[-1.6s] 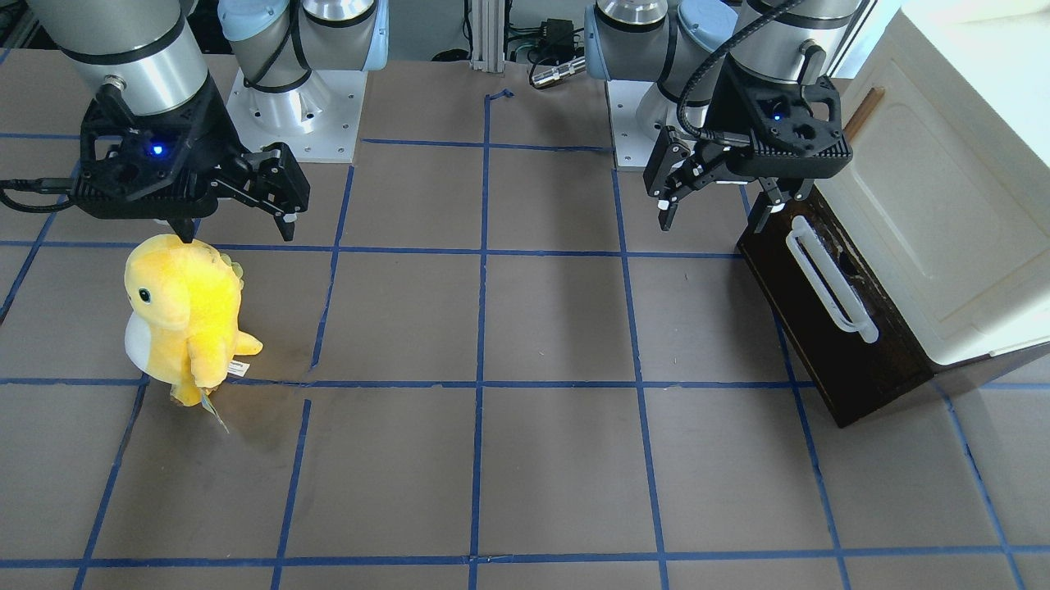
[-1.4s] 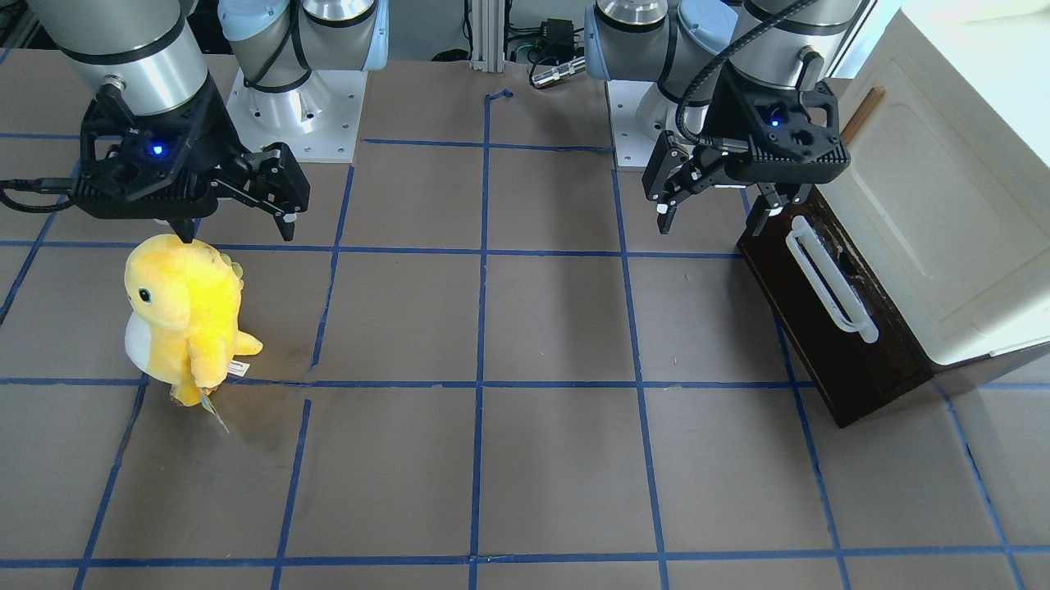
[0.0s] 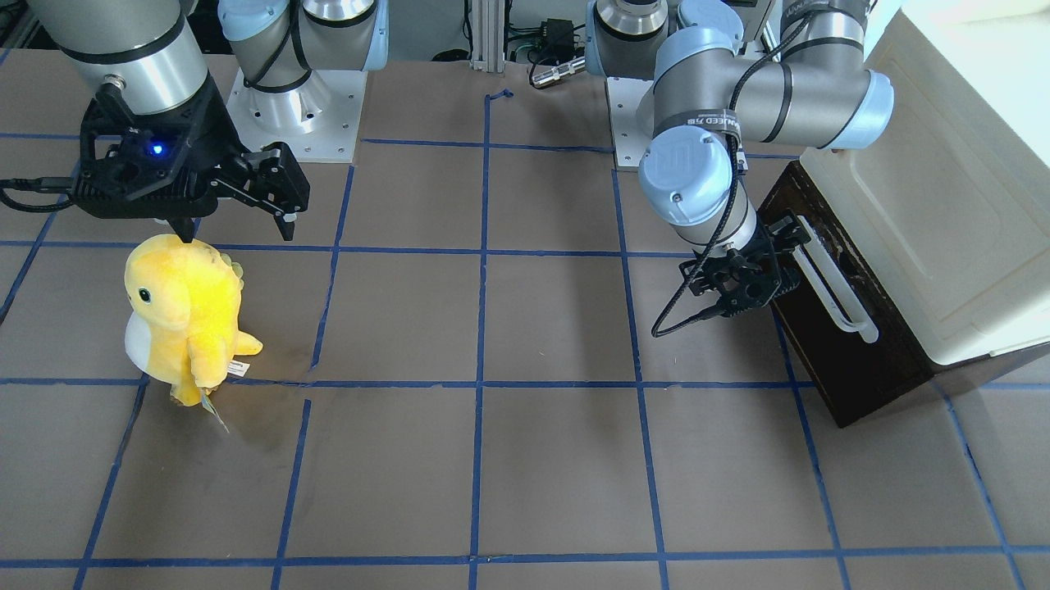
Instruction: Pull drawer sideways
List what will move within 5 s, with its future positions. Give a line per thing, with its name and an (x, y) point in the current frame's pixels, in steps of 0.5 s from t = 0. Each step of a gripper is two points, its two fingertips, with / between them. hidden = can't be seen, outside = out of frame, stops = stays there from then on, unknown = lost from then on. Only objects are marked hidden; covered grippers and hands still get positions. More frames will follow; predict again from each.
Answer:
right gripper: (769, 288)/(807, 236) (778, 291)/(811, 249) (787, 294)/(815, 261) (794, 295)/(820, 269) (800, 295)/(825, 272) (812, 293)/(837, 271) (825, 292)/(851, 269) stops

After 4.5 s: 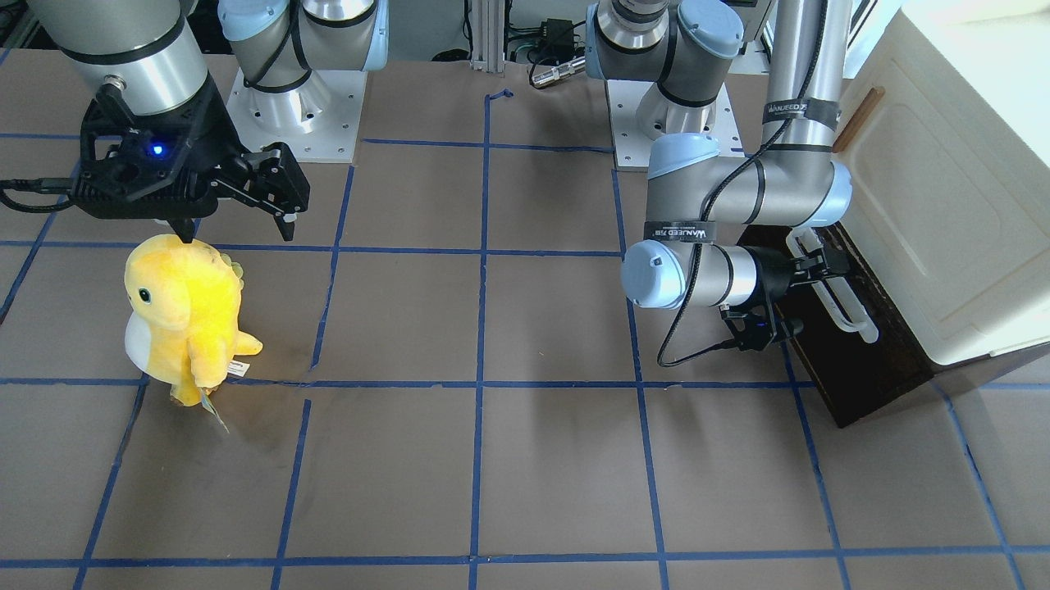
right gripper: (833, 288)/(853, 267) (830, 288)/(849, 268) (826, 287)/(844, 269) (822, 287)/(840, 270) (821, 286)/(838, 271) (821, 285)/(836, 273) stops

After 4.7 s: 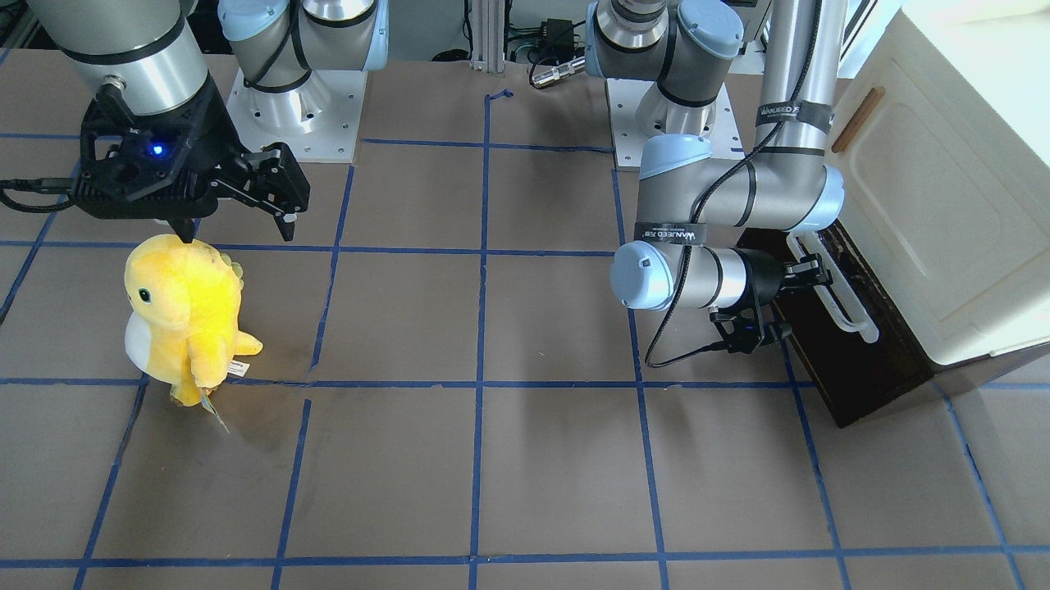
dark brown drawer with white handle: (892, 285) (892, 286) (890, 287) (881, 289) (872, 290) (863, 292) (855, 293) (852, 295) (846, 296) (841, 297) (837, 297)
right gripper: (820, 284)/(830, 275) (820, 285)/(829, 278) (819, 287)/(828, 280) (809, 289)/(817, 282) (799, 290)/(807, 284) (789, 292)/(798, 285) (780, 293)/(788, 287) (776, 293)/(785, 287) (771, 294)/(779, 288) (765, 295)/(773, 289) (761, 296)/(769, 289)

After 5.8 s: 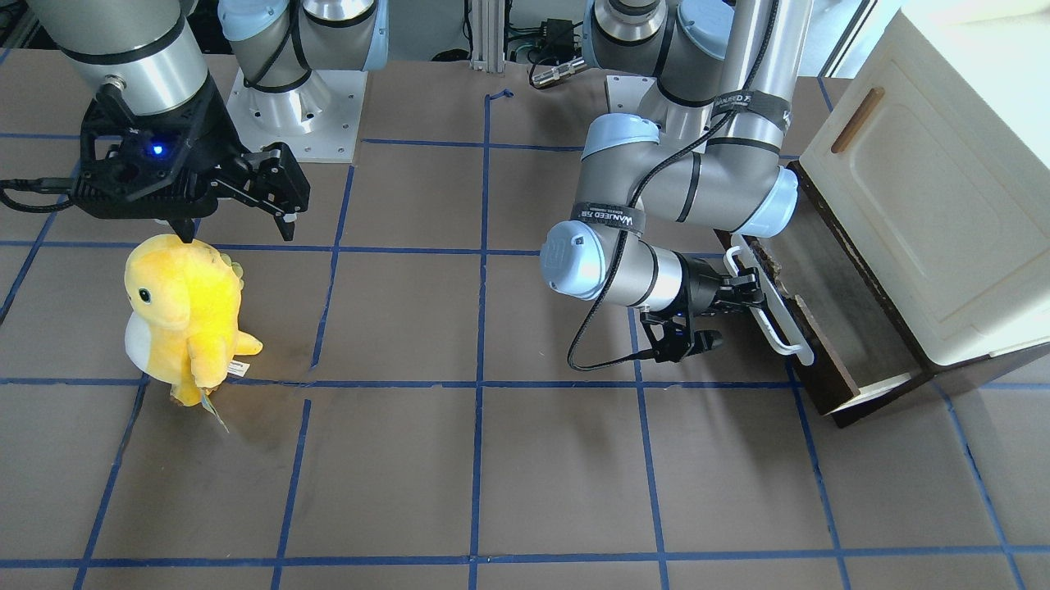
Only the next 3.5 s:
right gripper: (755, 298)/(763, 290) (756, 297)/(771, 281) (731, 282)/(766, 261) (679, 246)/(741, 236) (626, 209)/(717, 211) (649, 204)/(741, 205) (681, 204)/(772, 202) (701, 203)/(791, 200)

